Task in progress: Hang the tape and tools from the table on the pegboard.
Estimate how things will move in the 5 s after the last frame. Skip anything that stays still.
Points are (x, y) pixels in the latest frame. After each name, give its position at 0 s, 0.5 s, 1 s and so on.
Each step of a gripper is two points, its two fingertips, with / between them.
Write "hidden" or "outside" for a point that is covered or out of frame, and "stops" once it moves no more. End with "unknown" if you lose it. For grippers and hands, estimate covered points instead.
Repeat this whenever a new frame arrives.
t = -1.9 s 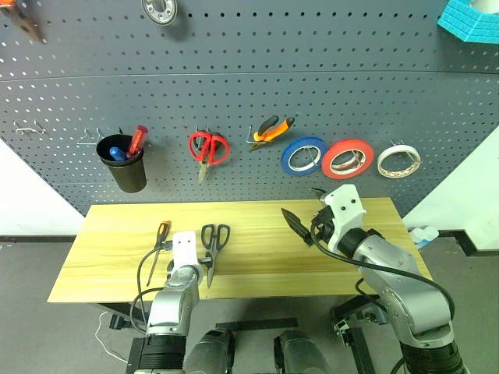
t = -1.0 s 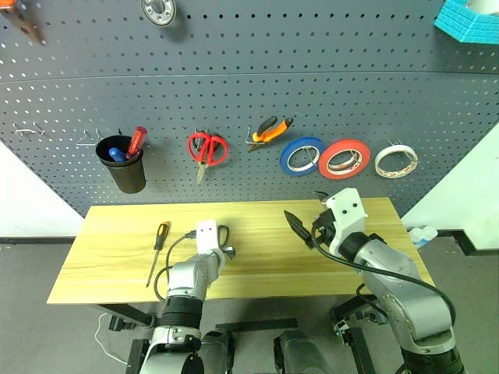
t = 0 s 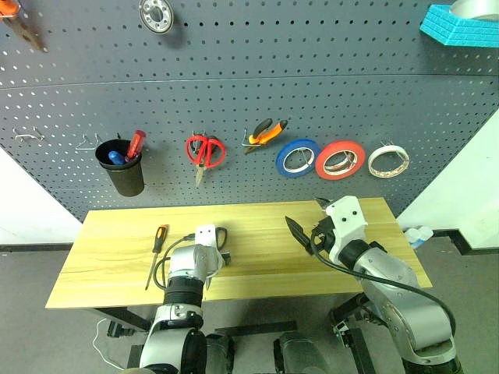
blue-handled scissors: (212, 252) (212, 252) (212, 252) (208, 251) (207, 251) (208, 252) (212, 241) (221, 222) (231, 204) (214, 182) (212, 173)
left gripper: (202, 254)/(223, 256) (199, 256)/(219, 257) (195, 257)/(216, 259) (198, 258)/(211, 259) (202, 259)/(209, 260) (202, 260)/(209, 261) (205, 249)/(212, 251) (212, 230)/(218, 233) (219, 213)/(225, 216) (202, 193)/(209, 197) (202, 186)/(209, 189)
right gripper: (285, 216)/(315, 197) (286, 236)/(311, 212) (287, 257)/(307, 226) (286, 264)/(305, 232) (283, 262)/(302, 230) (283, 260)/(302, 228) (285, 252)/(303, 219) (287, 242)/(304, 207) (291, 238)/(307, 201) (296, 235)/(311, 198) (296, 233)/(312, 198)

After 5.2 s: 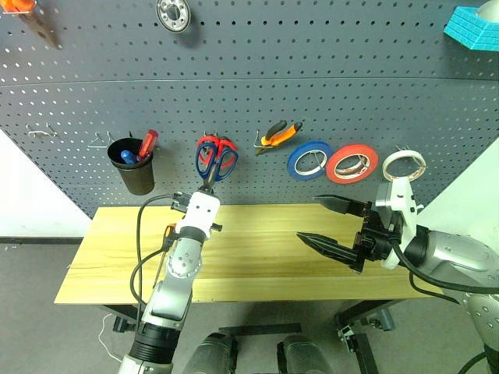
blue-handled scissors: (214, 171) (214, 170) (214, 167) (214, 166) (214, 165) (214, 165) (213, 166) (214, 166) (211, 166) (206, 163) (202, 161)
orange and black screwdriver: (165, 251) (165, 251) (165, 251) (165, 251) (165, 251) hidden hidden (165, 252) (161, 253) (157, 253) (154, 253)
left gripper: (204, 185)/(211, 187) (205, 184)/(212, 186) (208, 181)/(214, 183) (199, 177)/(219, 181) (178, 206)/(211, 211) (159, 224)/(193, 229) (151, 235)/(181, 238) (141, 239)/(170, 242) (147, 244)/(173, 246) (146, 246)/(172, 248) (146, 249)/(171, 250)
right gripper: (296, 233)/(313, 198) (296, 232)/(313, 198) (296, 234)/(313, 199) (296, 235)/(313, 200) (296, 237)/(313, 201) (297, 241)/(314, 206) (299, 245)/(315, 210) (299, 247)/(316, 212) (303, 254)/(320, 218) (307, 261)/(322, 223) (311, 266)/(324, 228)

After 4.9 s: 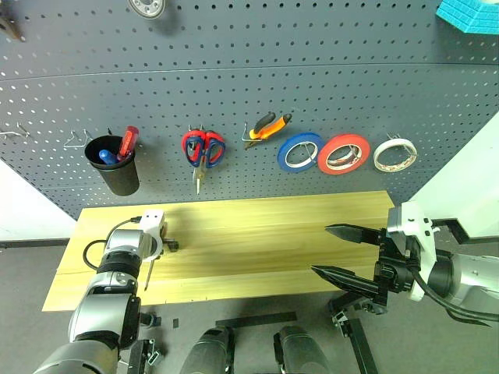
blue-handled scissors: (202, 161) (202, 161) (201, 161) (200, 161) (206, 159) (207, 159) (207, 159) (207, 160) (209, 162) (210, 165) (211, 168)
orange and black screwdriver: (154, 253) (159, 252) (159, 252) (165, 259) (172, 262) (182, 259) (201, 255) (223, 236) (225, 215) (208, 183) (183, 147)
left gripper: (146, 249)/(171, 250) (153, 249)/(164, 249) (155, 249)/(162, 249) (161, 254)/(168, 256) (168, 256)/(175, 258) (179, 254)/(186, 256) (198, 252)/(205, 256) (219, 237)/(228, 242) (221, 218)/(231, 223) (204, 188)/(215, 194) (180, 154)/(192, 161)
right gripper: (310, 266)/(324, 228) (309, 266)/(323, 228) (308, 268)/(323, 229) (305, 265)/(319, 227) (302, 262)/(316, 225) (302, 260)/(316, 224) (301, 258)/(314, 222) (298, 250)/(312, 216) (300, 235)/(311, 199) (309, 217)/(320, 178) (317, 205)/(328, 165)

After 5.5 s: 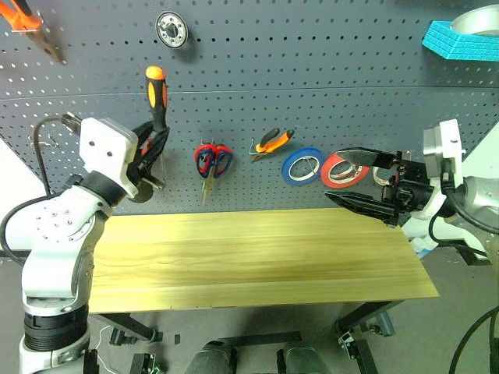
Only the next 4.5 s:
orange and black screwdriver: (159, 111) (112, 89) (109, 90) (100, 104) (100, 97) (108, 125) (104, 140) (112, 160) (128, 164) (138, 162)
left gripper: (156, 121)/(169, 128) (110, 99)/(126, 105) (107, 97)/(122, 103) (97, 110)/(111, 116) (98, 104)/(114, 108) (106, 130)/(118, 133) (103, 144)/(114, 147) (86, 143)/(119, 150) (91, 142)/(129, 158) (80, 124)/(123, 147)
right gripper: (324, 193)/(335, 152) (329, 178)/(339, 136) (345, 153)/(355, 111) (341, 159)/(352, 124) (337, 164)/(349, 129) (337, 171)/(351, 138) (337, 173)/(351, 139) (337, 172)/(352, 139) (336, 173)/(351, 138) (340, 180)/(355, 147)

